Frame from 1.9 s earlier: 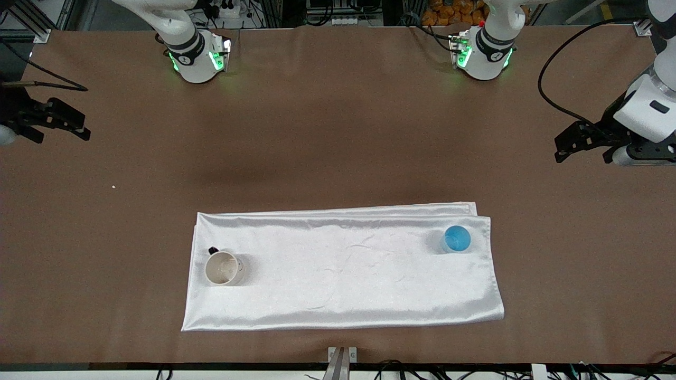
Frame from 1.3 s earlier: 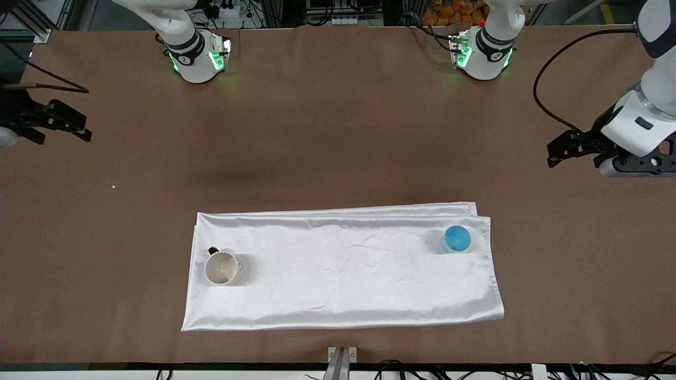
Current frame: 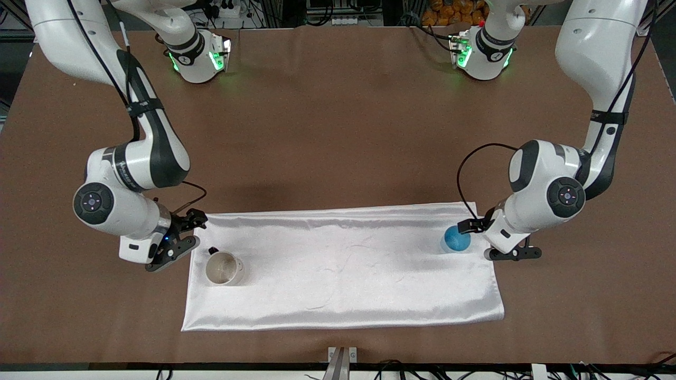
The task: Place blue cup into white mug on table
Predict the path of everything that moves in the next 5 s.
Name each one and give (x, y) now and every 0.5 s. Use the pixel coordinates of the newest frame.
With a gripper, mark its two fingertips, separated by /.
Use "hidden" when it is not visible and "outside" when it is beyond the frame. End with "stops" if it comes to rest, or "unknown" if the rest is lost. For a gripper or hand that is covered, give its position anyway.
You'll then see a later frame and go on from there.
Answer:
white mug: (223, 268) (223, 268) (223, 268) (224, 270) (224, 275) (221, 277) (231, 264) (230, 240) (230, 212) (240, 190) (265, 172)
blue cup: (455, 240) (455, 240) (455, 240) (458, 236) (454, 236) (453, 239) (456, 240) (452, 236) (446, 229) stops
robot's left gripper: (462, 231)/(492, 230) (458, 233)/(487, 231) (458, 235)/(479, 234) (466, 236)/(467, 236) (464, 237)/(465, 237) (464, 239)/(465, 239) (467, 240)/(468, 240) (463, 237)/(465, 237) (458, 229)/(459, 229) stops
robot's right gripper: (175, 244)/(203, 226) (181, 257)/(208, 238) (195, 264)/(220, 245) (202, 269)/(227, 251) (214, 266)/(220, 261) (216, 262)/(219, 261) (233, 245)/(236, 245) (234, 221)/(237, 221) (240, 193)/(243, 193) (240, 173)/(243, 173) (270, 157)/(273, 157)

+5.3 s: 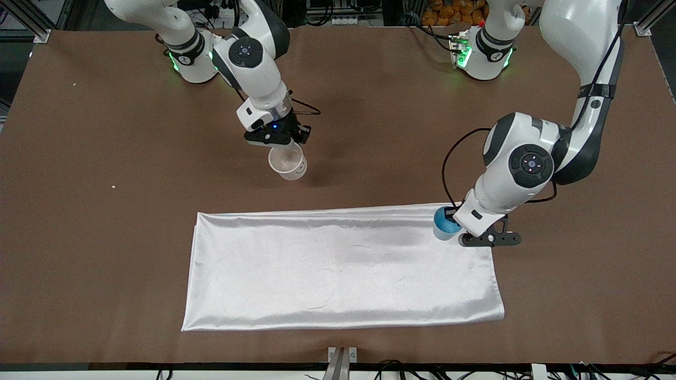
white mug: (287, 160) (303, 160) (304, 163) stops
blue cup: (447, 223) (448, 222) (442, 221) (436, 220) (420, 215) (381, 197) (345, 179) (319, 165) (304, 160) stops
robot's left gripper: (458, 223)/(460, 223) (460, 221)/(461, 221) (455, 220)/(456, 220) (450, 219)/(451, 219) (431, 213)/(432, 213) (399, 198)/(400, 198) (350, 165)/(351, 165) (322, 150)/(323, 150) (312, 149)/(313, 149) (300, 157)/(319, 152) (336, 184)/(370, 176)
robot's right gripper: (295, 145)/(298, 146) (310, 146)/(312, 146) (311, 148)/(314, 149) (303, 149)/(320, 152) (288, 145)/(316, 151) (224, 185)/(256, 187) (159, 208)/(192, 206) (166, 203)/(199, 201) (158, 182)/(191, 179) (126, 186)/(160, 181) (100, 174)/(138, 171)

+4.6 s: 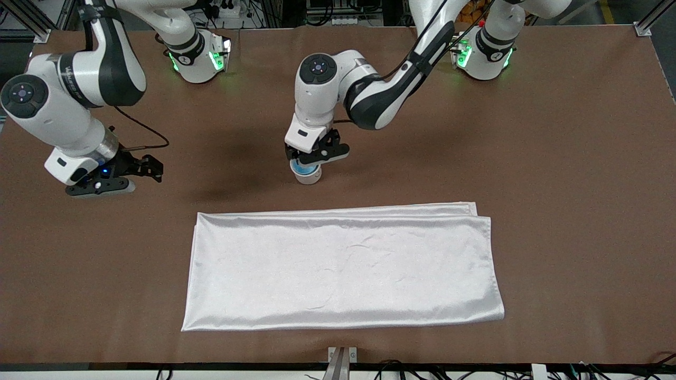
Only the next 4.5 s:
robot's left gripper: (298, 161)/(321, 154) (353, 189)/(387, 181) (433, 195)/(473, 190) (510, 199)/(552, 197) (548, 189)/(593, 189) (558, 180)/(602, 178) (555, 164)/(599, 163) (556, 155)/(600, 154) (556, 154)/(601, 153) (549, 144)/(593, 144)
robot's right gripper: (124, 184)/(158, 179) (96, 171)/(135, 169) (75, 155)/(118, 151) (49, 156)/(96, 148) (24, 151)/(72, 143) (35, 153)/(80, 147) stops

